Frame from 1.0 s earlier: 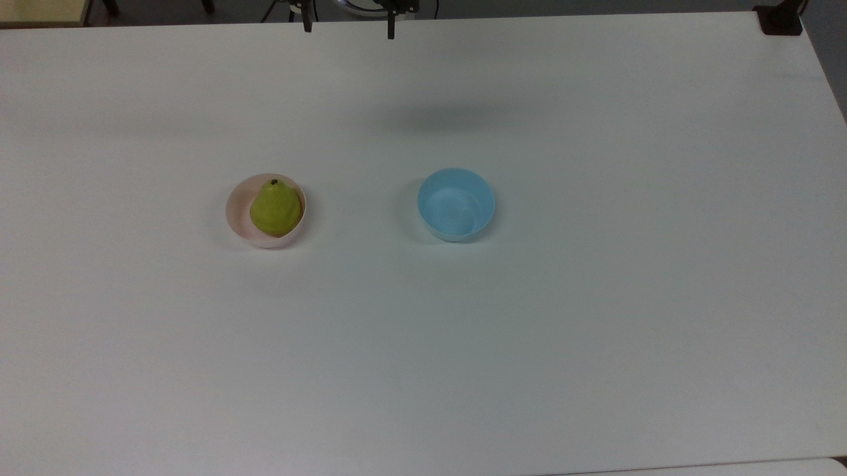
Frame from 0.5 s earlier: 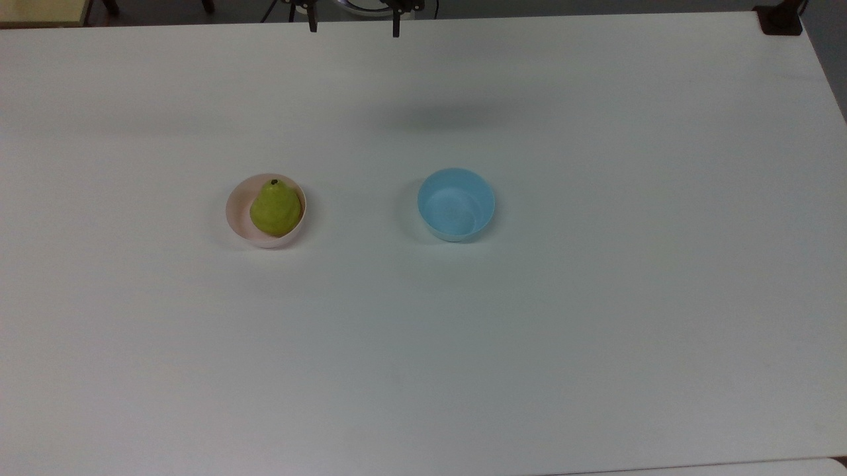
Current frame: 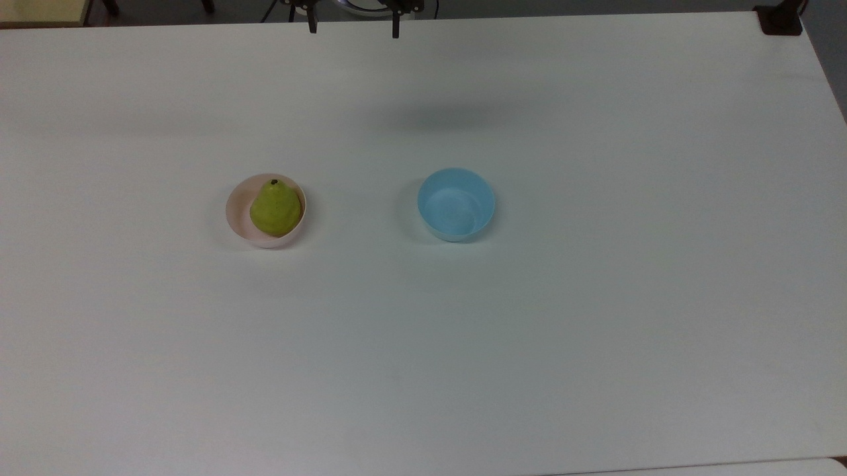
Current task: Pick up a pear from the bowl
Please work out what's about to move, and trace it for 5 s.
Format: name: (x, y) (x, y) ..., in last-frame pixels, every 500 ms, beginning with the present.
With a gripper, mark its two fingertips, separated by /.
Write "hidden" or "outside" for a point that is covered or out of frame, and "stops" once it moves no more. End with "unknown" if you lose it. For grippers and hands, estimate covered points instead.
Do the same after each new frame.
green pear: (275, 209) (275, 209) (275, 209) (275, 209) (275, 209) (272, 208) (267, 208) (265, 208) (253, 191) (196, 178) (157, 197)
gripper: (316, 29)/(390, 34) (301, 42)/(373, 46) (254, 90)/(326, 88) (240, 134)/(308, 133) (239, 174)/(297, 174) (242, 198)/(292, 197) (238, 204)/(283, 204) (245, 206)/(282, 206) (235, 187)/(274, 187) (177, 169)/(219, 169) (133, 197)/(173, 199)

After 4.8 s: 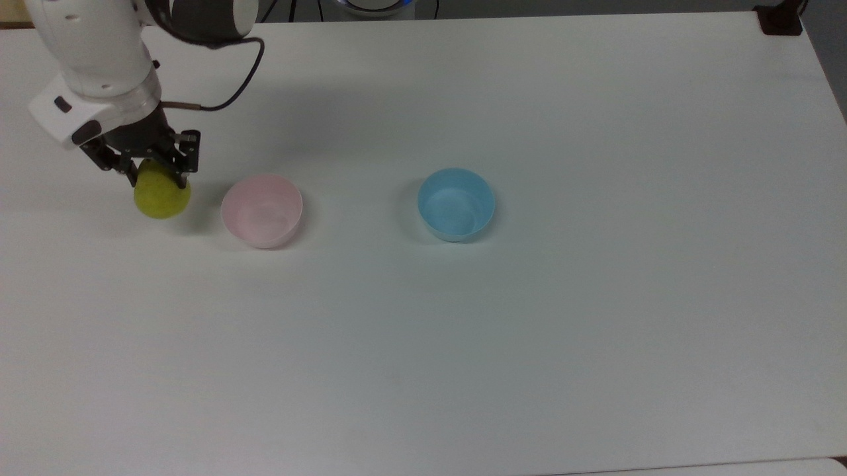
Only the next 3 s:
green pear: (161, 189) (149, 215) stops
gripper: (141, 183)/(182, 185) (127, 209)/(166, 212) (106, 205)/(169, 211) (168, 160)/(238, 170) (235, 81)/(307, 98) (291, 57)/(363, 70) (291, 56)/(362, 68)

